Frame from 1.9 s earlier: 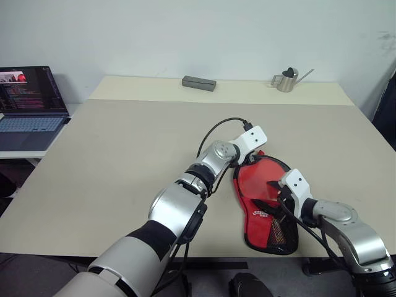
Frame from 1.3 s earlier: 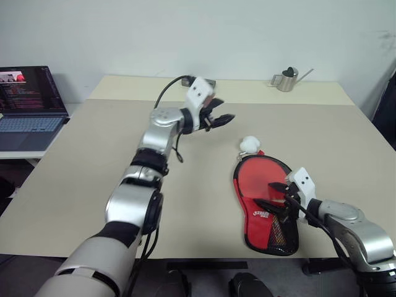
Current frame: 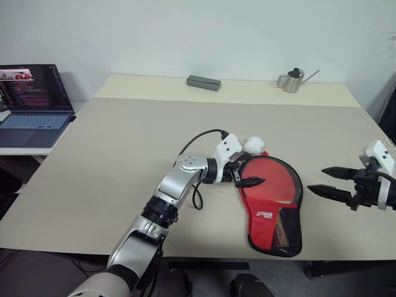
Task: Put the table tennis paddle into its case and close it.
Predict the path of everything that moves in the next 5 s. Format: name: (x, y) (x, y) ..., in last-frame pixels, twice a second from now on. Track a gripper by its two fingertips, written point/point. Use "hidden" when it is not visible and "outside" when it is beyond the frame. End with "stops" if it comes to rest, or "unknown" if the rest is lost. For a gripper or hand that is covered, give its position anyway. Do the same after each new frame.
white plush zipper charm: (254, 145) (255, 145) (255, 145) (255, 145) (255, 145) (255, 145) (259, 142) (275, 139) (295, 149) (314, 158) (329, 186)
left gripper: (265, 180)/(255, 155) (271, 186)/(261, 162) (276, 194)/(266, 169) (278, 198)/(268, 174) (278, 199)/(268, 175) (278, 199)/(268, 175) (277, 201)/(267, 176) (276, 203)/(264, 179) (277, 202)/(265, 178) stops
right gripper: (307, 187)/(321, 171) (294, 169)/(310, 157) (274, 145)/(291, 137) (256, 135)/(275, 130) (243, 142)/(259, 137) (245, 147)/(256, 140) (253, 144)/(257, 140) (267, 144)/(270, 140) (288, 151)/(291, 148) (309, 159)/(312, 156) (323, 184)/(329, 179)

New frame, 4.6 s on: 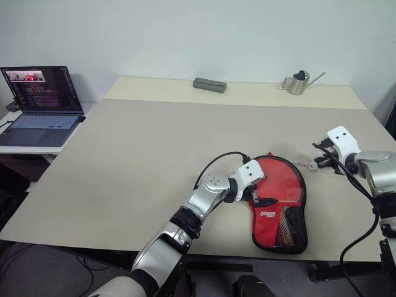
red and black paddle case: (277, 203) (279, 204) (283, 207) (289, 213) (288, 214) (291, 218) (294, 220) (295, 223) (289, 222) (287, 221) (286, 220)
red table tennis paddle: (275, 192) (277, 194) (281, 197) (288, 202) (287, 203) (291, 206) (294, 209) (295, 212) (290, 210) (288, 209) (286, 208)
white plush zipper charm: (319, 161) (332, 194) (343, 223) (350, 241) (343, 243) (349, 254) (350, 264) (348, 272) (339, 263) (334, 246) (331, 241)
left gripper: (278, 200)/(267, 177) (280, 201)/(268, 178) (284, 204)/(272, 180) (289, 210)/(278, 184) (287, 212)/(280, 186) (288, 217)/(284, 190) (288, 220)/(285, 192) (288, 223)/(285, 195) (282, 219)/(277, 193) (274, 209)/(268, 185) (268, 196)/(261, 172)
right gripper: (314, 161)/(318, 158) (326, 192)/(333, 187) (333, 220)/(341, 212) (341, 239)/(346, 230) (335, 241)/(339, 232) (340, 252)/(344, 242) (343, 262)/(347, 252) (341, 270)/(344, 260) (329, 261)/(333, 250) (325, 239)/(333, 225) (322, 209)/(332, 197)

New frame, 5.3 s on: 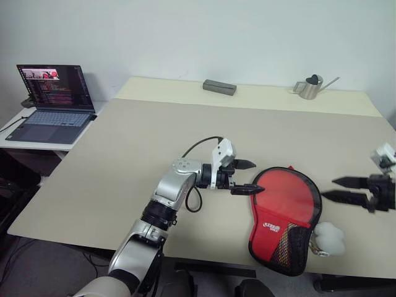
red and black paddle case: (285, 219) (285, 219) (284, 218) (274, 214) (264, 208) (260, 204) (262, 204) (264, 204) stops
red table tennis paddle: (285, 207) (285, 207) (284, 207) (274, 203) (263, 196) (258, 192) (261, 193) (262, 193) stops
white plush zipper charm: (329, 239) (328, 238) (327, 236) (320, 231) (318, 229) (321, 231) (324, 233) stops
left gripper: (265, 189)/(257, 165) (250, 190)/(246, 163) (240, 193)/(238, 165) (238, 196)/(237, 168) (237, 198)/(236, 170) (238, 199)/(236, 172) (249, 193)/(244, 166) (260, 192)/(255, 167) (265, 195)/(260, 171) (269, 196)/(263, 171) (273, 197)/(266, 172)
right gripper: (321, 194)/(332, 181) (300, 178)/(311, 174) (292, 175)/(300, 173) (280, 168)/(285, 165) (265, 160)/(270, 157) (256, 156)/(265, 153) (272, 168)/(283, 161) (302, 196)/(313, 184) (315, 214)/(327, 201) (316, 223)/(328, 209) (316, 232)/(329, 218)

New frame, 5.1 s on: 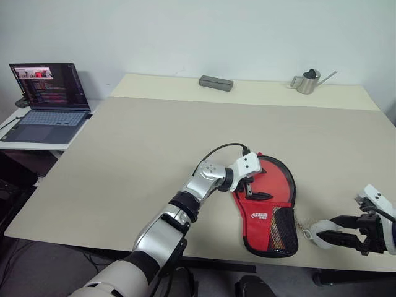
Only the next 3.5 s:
white plush zipper charm: (326, 234) (327, 233) (327, 241) (325, 253) (326, 283) (311, 289) (269, 288) (284, 284)
left gripper: (273, 197)/(267, 172) (273, 199)/(267, 174) (273, 201)/(269, 176) (277, 204)/(272, 179) (277, 205)/(272, 179) (278, 206)/(273, 180) (278, 205)/(273, 179) (275, 197)/(268, 171)
right gripper: (316, 234)/(329, 220) (315, 233)/(329, 222) (319, 240)/(327, 231) (317, 255)/(324, 243) (321, 288)/(325, 273) (315, 294)/(314, 279) (304, 284)/(300, 266) (307, 220)/(310, 208)

